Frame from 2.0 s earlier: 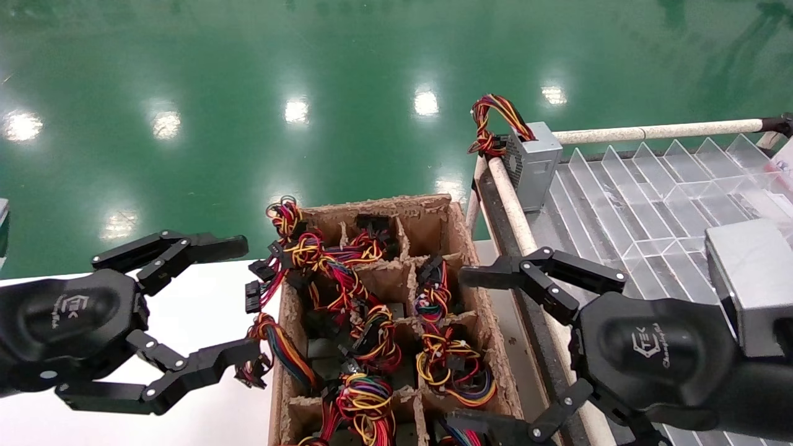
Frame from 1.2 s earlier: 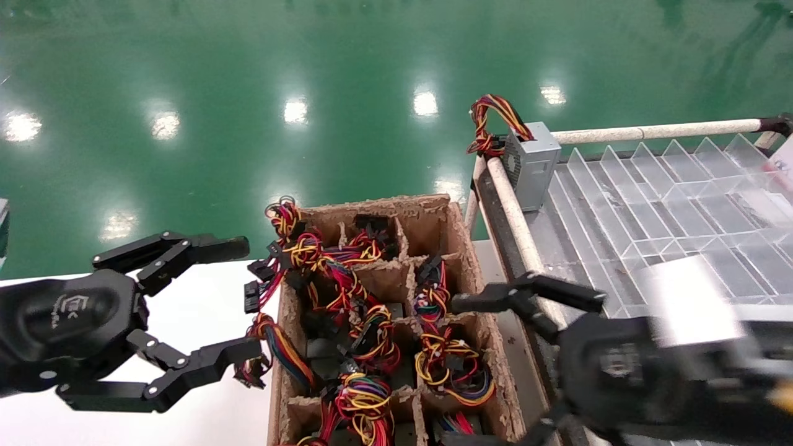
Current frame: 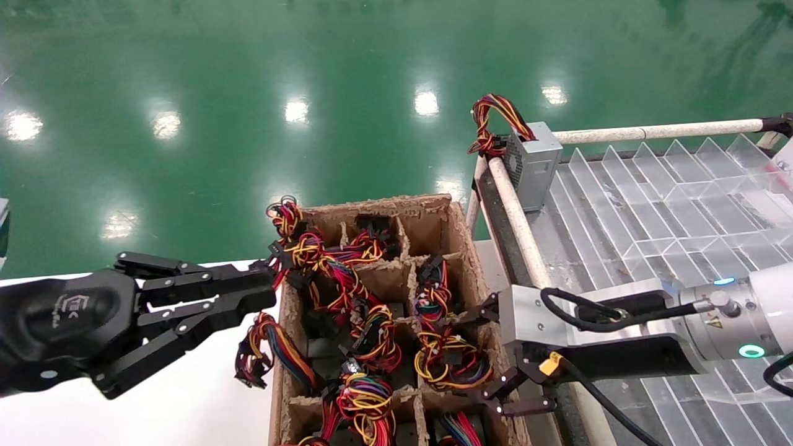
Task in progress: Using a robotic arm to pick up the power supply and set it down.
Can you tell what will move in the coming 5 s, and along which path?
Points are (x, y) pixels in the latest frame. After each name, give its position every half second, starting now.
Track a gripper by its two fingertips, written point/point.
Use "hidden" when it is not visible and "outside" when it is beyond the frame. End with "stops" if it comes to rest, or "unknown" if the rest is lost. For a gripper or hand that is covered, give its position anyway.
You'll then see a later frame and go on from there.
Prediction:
grey power supply with coloured cables: (454, 369) (451, 366) (449, 356) (459, 305) (510, 178) (608, 110) (620, 124) (609, 127) (588, 111) stops
robot's right gripper: (470, 393)/(468, 336) (466, 375)/(466, 347) (462, 341)/(463, 333) (478, 224)/(479, 219) (562, 54)/(563, 48) outside (666, 21)/(668, 17) (647, 27)/(649, 23) (626, 23)/(628, 20) (635, 26)/(636, 22) (651, 32)/(653, 29)

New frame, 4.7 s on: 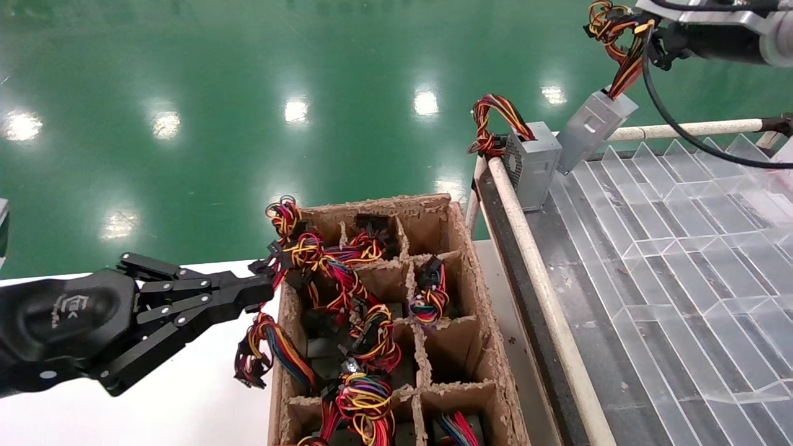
grey power supply with coloured cables: (593, 110) (593, 116) (592, 123) (587, 130) (569, 141) (565, 145) (565, 149) (566, 151) (569, 152) stops
robot's right gripper: (640, 26)/(642, 23) (660, 34)/(661, 30) (657, 44)/(658, 40) (615, 50)/(616, 47) (582, 71)/(583, 68) (566, 78)/(568, 74) (556, 100)/(562, 86) (567, 123)/(575, 87) (588, 136)/(595, 86) (609, 138)/(615, 82) (593, 123)/(608, 62)

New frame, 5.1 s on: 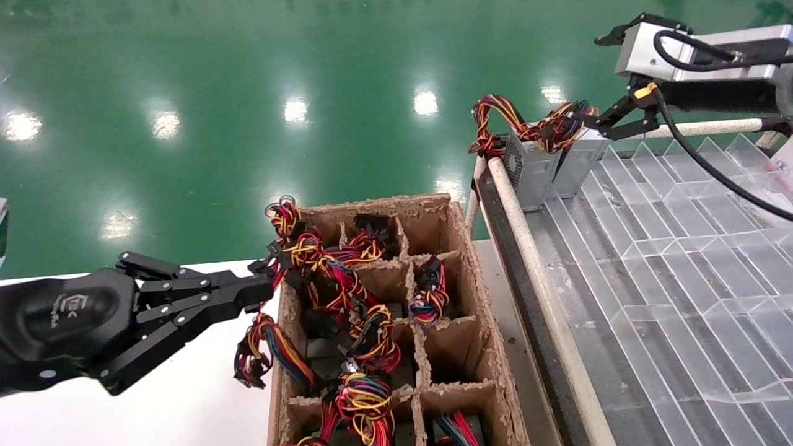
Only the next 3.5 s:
robot's left gripper: (270, 281)/(269, 276) (270, 281)/(269, 276) (270, 285)/(268, 272) (268, 305)/(261, 257) (259, 328)/(248, 243) (253, 337)/(242, 238) stops
robot's right gripper: (583, 127)/(600, 68) (539, 154)/(564, 96) (504, 204)/(529, 144) (477, 319)/(491, 235) outside/(474, 322) (474, 429)/(476, 310) (474, 421)/(477, 304) (474, 418)/(477, 303)

